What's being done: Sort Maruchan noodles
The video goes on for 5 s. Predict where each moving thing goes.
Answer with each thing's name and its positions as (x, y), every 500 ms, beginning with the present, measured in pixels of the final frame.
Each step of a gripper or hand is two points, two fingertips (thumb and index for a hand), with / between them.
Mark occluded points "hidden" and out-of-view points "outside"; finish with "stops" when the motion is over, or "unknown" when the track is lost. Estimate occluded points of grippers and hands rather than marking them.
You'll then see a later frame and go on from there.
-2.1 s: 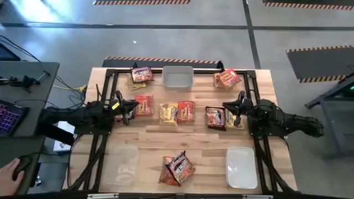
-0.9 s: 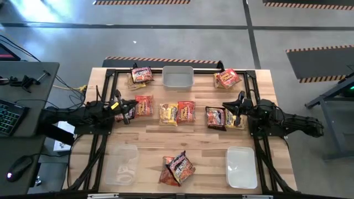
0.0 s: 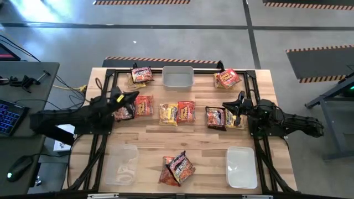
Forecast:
robot's left gripper: (140, 92)/(140, 92) (141, 83)/(141, 83) (135, 75)/(138, 75) (129, 76)/(136, 76) (132, 75)/(138, 76) (135, 76)/(136, 77) (136, 73)/(136, 73) (135, 75)/(137, 76) (131, 76)/(137, 76) (135, 76)/(139, 76) (138, 74)/(138, 74)

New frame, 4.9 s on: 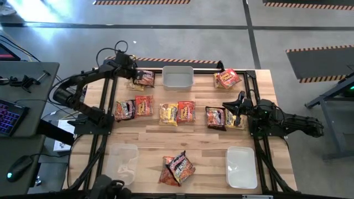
black and purple noodle packet: (144, 78) (147, 78) (158, 93) (164, 105) (170, 117) (168, 119) (165, 121) (165, 121) (165, 121) (163, 123) (162, 123)
yellow noodle packet: (169, 114) (169, 114) (169, 114) (173, 121) (178, 128) (179, 130) stops
robot's left gripper: (137, 74)/(138, 74) (144, 74)/(144, 74) (156, 89)/(156, 89) (164, 101)/(164, 101) (164, 109)/(164, 110) (162, 112)/(164, 116) (163, 106)/(165, 111) (169, 107)/(170, 114) (172, 111)/(171, 117) (170, 114)/(168, 120) (168, 113)/(167, 115)

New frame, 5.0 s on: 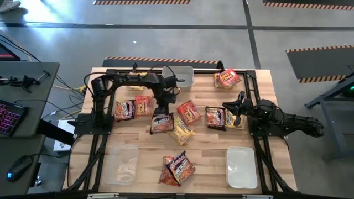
black and purple noodle packet: (162, 123) (162, 123) (162, 123) (162, 123) (161, 125) (165, 117) (171, 95) (171, 79) (167, 78) (163, 78) (162, 79)
robot's left gripper: (168, 113)/(167, 115) (163, 110)/(163, 112) (167, 111)/(166, 115) (167, 115)/(166, 119) (166, 119)/(165, 121) (166, 112)/(166, 113) (171, 86)/(171, 86) (166, 68)/(166, 68) (163, 68)/(163, 68) (163, 71)/(163, 71) (162, 71)/(162, 71)

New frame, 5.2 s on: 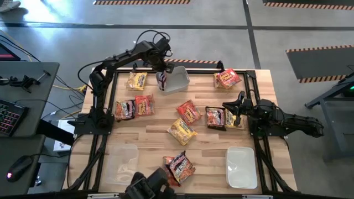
gray plastic container: (173, 80) (173, 80) (173, 80) (173, 80) (172, 81) (172, 82) (171, 82) (171, 82) (169, 81) (166, 80) (163, 79)
hand on the left: outside outside outside outside outside outside outside (278, 56)/(273, 59) (270, 67)/(265, 69) (265, 73)/(260, 74) (267, 71)/(262, 72)
hand on the right: outside outside outside outside outside outside outside (344, 35)/(346, 38) (335, 32)/(337, 34) (329, 35)/(332, 38) (329, 45)/(334, 49)
robot's left gripper: (162, 72)/(163, 72) (159, 74)/(163, 75) (160, 74)/(166, 77) (161, 78)/(167, 81) (163, 80)/(164, 80) (159, 77)/(159, 78) (166, 76)/(166, 77) (165, 74)/(166, 75) (162, 77)/(163, 78) (160, 66)/(161, 67) (155, 72)/(156, 73)
robot's right gripper: (222, 104)/(223, 104) (222, 105)/(223, 104) (222, 105)/(223, 104) (222, 104)/(223, 104) (222, 105)/(223, 104) (222, 104)/(223, 104) (222, 104)/(223, 104) (222, 104)/(223, 104) (227, 95)/(227, 95) (228, 92)/(229, 92) (228, 92)/(229, 91)

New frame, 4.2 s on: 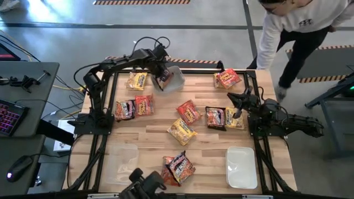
black and purple noodle packet: (163, 79) (160, 78) (156, 77) (153, 76) (152, 76) (150, 76) (149, 76) stops
gray plastic container: (168, 80) (164, 79) (161, 79) (159, 78) stops
black and red box-shaped device: hidden hidden hidden (257, 62) (253, 66) (249, 69) (246, 66) (245, 63) stops
hand on the left: (264, 74)/(259, 75) (266, 72)/(261, 73) (268, 71)/(262, 71) (269, 70)/(263, 70) (267, 71)/(261, 71) (265, 72)/(259, 72) (260, 70)/(255, 70) stops
hand on the right: (329, 29)/(331, 32) (329, 39)/(333, 43) (329, 49)/(335, 53) (330, 56)/(337, 61) (329, 57)/(336, 62) (328, 57)/(335, 62) (327, 56)/(334, 61) (326, 56)/(332, 61) (324, 60)/(330, 66) (325, 64)/(331, 70) (324, 57)/(329, 64)
robot's left gripper: (159, 73)/(160, 74) (159, 67)/(160, 68) (153, 69)/(153, 69) (149, 67)/(150, 67) (146, 72)/(147, 72) (146, 72)/(148, 73) (146, 71)/(150, 73) (142, 69)/(146, 71) (138, 64)/(142, 66) (145, 74)/(148, 75) (163, 88)/(163, 88)

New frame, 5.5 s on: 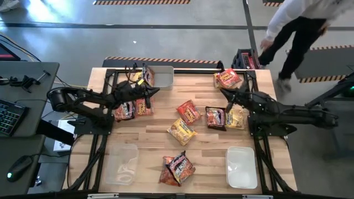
red noodle packet: (228, 78) (228, 78) (228, 78) (228, 78) (228, 78) (224, 81) (213, 88) (202, 95) stops
yellow noodle packet: (223, 81) (223, 81) (223, 81) (223, 81) (223, 81) (219, 82) (209, 86) (198, 90) (196, 91) stops
hand on the left: (267, 49)/(262, 49) (295, 34)/(290, 35) outside outside outside outside outside outside outside outside outside
robot's right gripper: (220, 88)/(221, 88) (221, 83)/(225, 80) (218, 81)/(227, 76) (219, 86)/(227, 81) (224, 85)/(227, 83) (220, 85)/(220, 85) (205, 93)/(205, 93) (206, 101)/(208, 99) (190, 95)/(196, 89) (190, 94)/(195, 90) (191, 93)/(191, 93)

